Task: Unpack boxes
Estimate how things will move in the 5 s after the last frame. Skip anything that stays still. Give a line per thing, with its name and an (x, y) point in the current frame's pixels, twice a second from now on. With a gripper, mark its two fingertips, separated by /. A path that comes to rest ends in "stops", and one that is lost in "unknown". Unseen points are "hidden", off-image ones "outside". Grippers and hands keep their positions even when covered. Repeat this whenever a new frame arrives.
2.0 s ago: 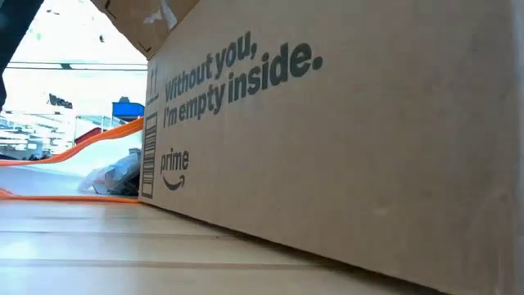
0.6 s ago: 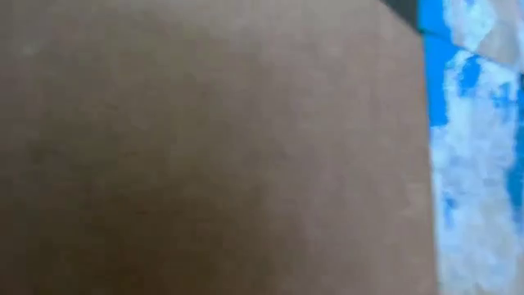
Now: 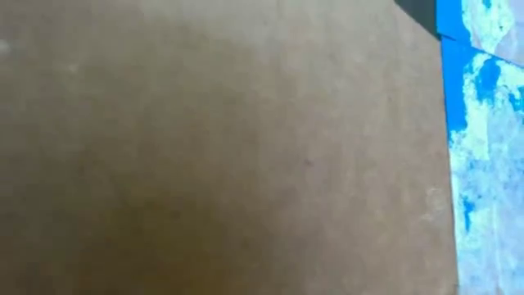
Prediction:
cardboard box: (295, 107) (292, 107) (288, 103) (278, 98) (276, 98) (274, 98) (274, 98) (274, 98) (274, 98) (262, 98) (239, 103)

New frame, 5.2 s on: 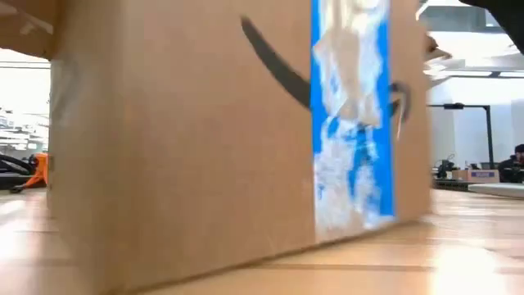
cardboard box: (229, 107) (217, 107) (179, 91) (157, 85) (162, 91) (223, 96) (321, 99) (419, 101) (458, 102) stops
left gripper: outside outside outside outside outside outside outside (68, 74)/(87, 73) (70, 115)/(86, 107) (85, 124)/(98, 120) (120, 147)/(123, 142)

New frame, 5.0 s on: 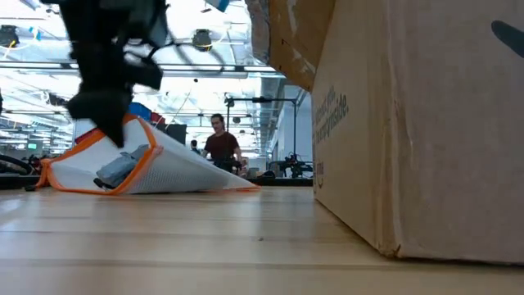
cardboard box: (458, 102) (458, 102) (458, 102) (458, 103) (459, 104) (461, 102) (461, 102) (461, 102) (470, 102) (480, 102) (487, 102)
white mesh bag with orange trim: (139, 161) (139, 147) (138, 147) (139, 147) (138, 146) (115, 141) (111, 135) (94, 135) stops
small blue and white box: (218, 0) hidden (143, 14) (117, 67) (115, 116) (115, 134) (120, 157) (80, 170) (75, 168) (70, 166) (60, 151)
gray plastic package: (123, 168) (129, 166) (128, 166) (124, 167) (111, 168) (115, 166) (113, 170) (102, 174) (101, 174) stops
left gripper: (120, 147)/(123, 142) (153, 93)/(157, 90) (156, 93)/(160, 91) (153, 89)/(158, 87) (141, 82)/(148, 79) (145, 69)/(150, 65) (147, 63)/(152, 60) (114, 74)/(120, 70) (120, 73)/(126, 70) (127, 72)/(132, 69) (132, 71)/(137, 68)
right gripper: outside outside outside (114, 64)/(142, 74) (115, 108)/(138, 112) (132, 121)/(150, 125) (127, 116)/(150, 135) (109, 82)/(139, 102) (94, 107)/(123, 126) (79, 131)/(107, 150) (65, 138)/(91, 156)

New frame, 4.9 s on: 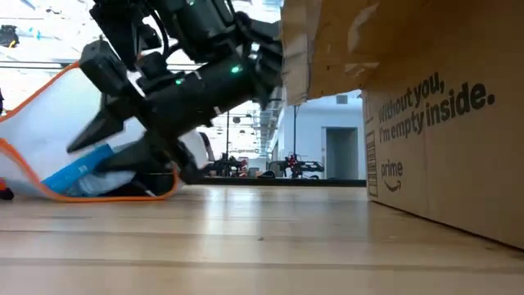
cardboard box: (487, 102) (487, 102) (487, 102) (487, 102) (487, 102) (487, 104) (502, 94) (514, 86) (495, 85) (461, 83) (438, 82)
small blue and white box: (65, 164) (59, 154) (63, 167) (63, 167) (63, 167) (63, 167) (61, 168) (57, 168) stops
right gripper: (67, 151)/(94, 170) (91, 72)/(110, 91) (123, 4)/(135, 25) outside outside outside outside outside outside outside outside

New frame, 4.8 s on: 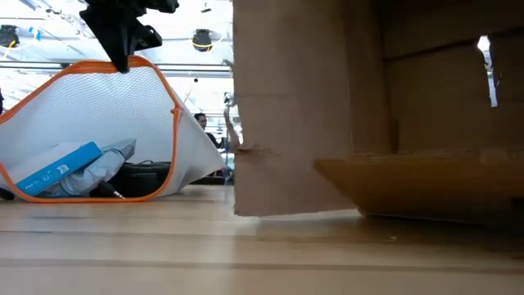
cardboard box: (438, 82) (439, 82) (442, 82) (442, 82) (440, 84) (437, 87) (434, 90) (422, 92) (402, 96) (385, 97) (368, 95)
white mesh bag with orange trim: (98, 134) (107, 130) (135, 120) (86, 157) (79, 162) stops
small blue and white box: (55, 168) (67, 162) (113, 142) hidden hidden hidden hidden hidden hidden hidden hidden
gray plastic package: (92, 171) (95, 169) (109, 159) hidden hidden hidden hidden hidden hidden hidden hidden
black power adapter with cable: (137, 179) (146, 165) (182, 113) hidden hidden hidden hidden hidden hidden hidden hidden
green wall charger: hidden hidden hidden hidden hidden hidden (473, 185) (453, 184) (419, 183) (394, 182) (368, 182)
left gripper: (123, 73)/(128, 70) (128, 59)/(134, 57) (136, 14)/(147, 12) (123, 47)/(140, 54) (126, 53)/(144, 60) (132, 52)/(150, 58) (138, 51)/(156, 57) (139, 52)/(157, 57) (148, 47)/(165, 52) (158, 42)/(174, 46) (159, 42)/(174, 46)
right gripper: outside outside outside outside outside outside outside (457, 158)/(489, 156) (403, 169)/(437, 162) (376, 176)/(406, 168) (349, 185)/(377, 176)

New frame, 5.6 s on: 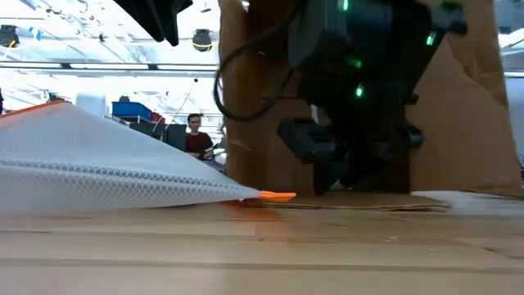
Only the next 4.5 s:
cardboard box: (348, 92) (335, 92) (324, 94) (318, 97) (318, 98) (318, 98) (320, 95) (324, 89) (333, 78) (348, 61)
white mesh bag with orange trim: (80, 162) (80, 162) (79, 162) (78, 162) (78, 162) (78, 162) (76, 164) (72, 167) stops
green wall charger: (337, 181) (331, 181) (326, 181) (325, 180) (326, 180) (326, 180) (330, 178) (337, 174) (341, 172) hidden
left gripper: (160, 42)/(175, 46) (143, 28)/(152, 30) (114, 24)/(119, 23) (82, 34)/(88, 32) (73, 42)/(84, 43) (64, 42)/(84, 53) (60, 43)/(84, 58) (58, 44)/(83, 58) (60, 44)/(85, 57) (65, 43)/(89, 56)
right gripper: (318, 195)/(344, 185) (291, 112)/(316, 106) (254, 69)/(278, 66) (224, 80)/(246, 78) outside outside outside outside outside outside

